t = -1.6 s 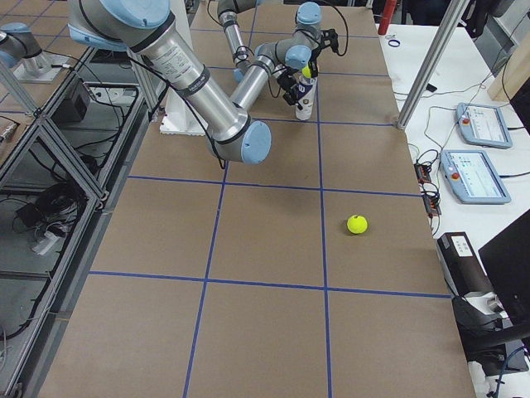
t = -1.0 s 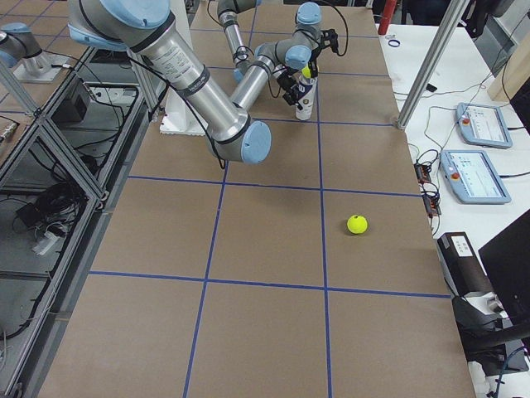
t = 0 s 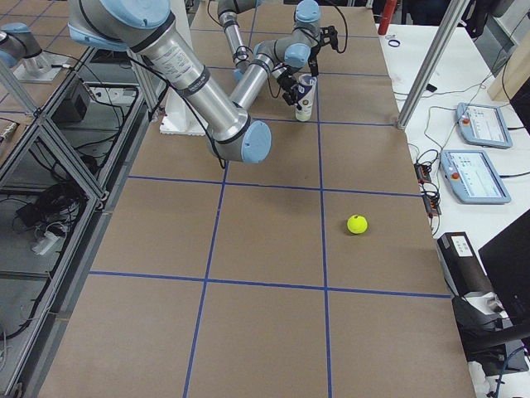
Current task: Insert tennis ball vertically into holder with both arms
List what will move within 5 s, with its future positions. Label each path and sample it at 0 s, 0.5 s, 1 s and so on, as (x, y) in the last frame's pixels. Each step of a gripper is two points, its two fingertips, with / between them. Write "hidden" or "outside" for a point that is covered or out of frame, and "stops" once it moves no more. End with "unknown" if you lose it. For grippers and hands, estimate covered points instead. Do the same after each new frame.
yellow tennis ball: (357, 224) (357, 224) (357, 224) (357, 224) (357, 224) (357, 224) (357, 224) (357, 224) (357, 224) (357, 225) (358, 209)
robot's right gripper: (310, 59)/(314, 76) (310, 59)/(314, 77) (328, 69)/(332, 87) (357, 108)/(363, 126) (367, 166)/(375, 185) (355, 207)/(365, 228) (351, 213)/(362, 234) (352, 210)/(364, 230) (354, 216)/(366, 235) stops

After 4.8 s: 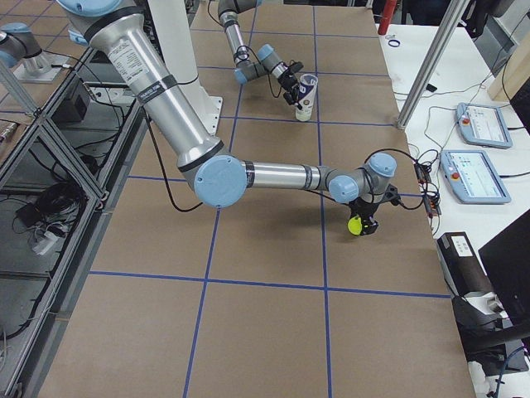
yellow tennis ball: (358, 226) (359, 180) (361, 134) (358, 94) (334, 77) (319, 70) (314, 74) (310, 77) (308, 79) stops
robot's right gripper: (352, 218)/(363, 235) (366, 204)/(374, 217) (381, 142)/(387, 156) (356, 82)/(358, 96) (333, 65)/(335, 78) (317, 65)/(319, 77) (312, 67)/(314, 79) (309, 62)/(312, 79) (309, 61)/(312, 78) (308, 61)/(310, 78) (309, 71)/(310, 72)

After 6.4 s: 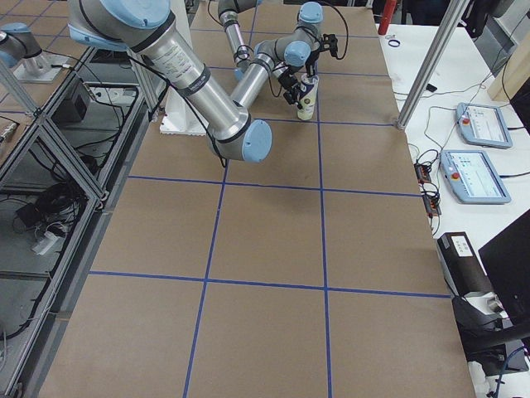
robot's left gripper: (312, 100)/(302, 109) (313, 99)/(302, 108) (310, 97)/(300, 105) (298, 81)/(287, 88) (304, 61)/(293, 68) (319, 34)/(311, 42) (324, 25)/(318, 34) (327, 5)/(321, 14) outside/(313, 5) outside outside
robot's right gripper: (309, 77)/(309, 77) (309, 72)/(310, 78) (312, 63)/(314, 80) (317, 63)/(319, 80) (337, 73)/(337, 92) (357, 117)/(359, 137) (360, 159)/(364, 181) (348, 209)/(358, 235) (312, 245)/(318, 274) (309, 254)/(314, 283) (311, 248)/(314, 278)

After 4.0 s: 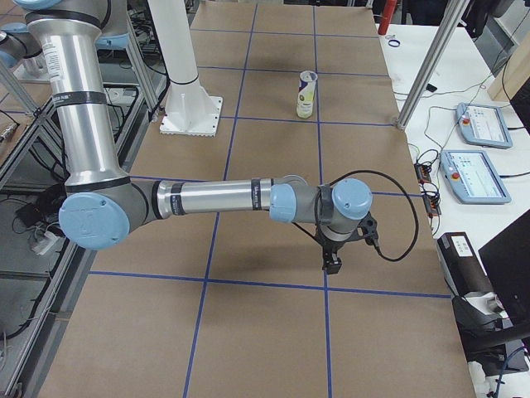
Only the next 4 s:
robot's left gripper: outside/(313, 5) outside outside stops
robot's right gripper: (312, 244)/(319, 273) (309, 253)/(314, 283) (312, 248)/(315, 278) (311, 245)/(312, 275) stops

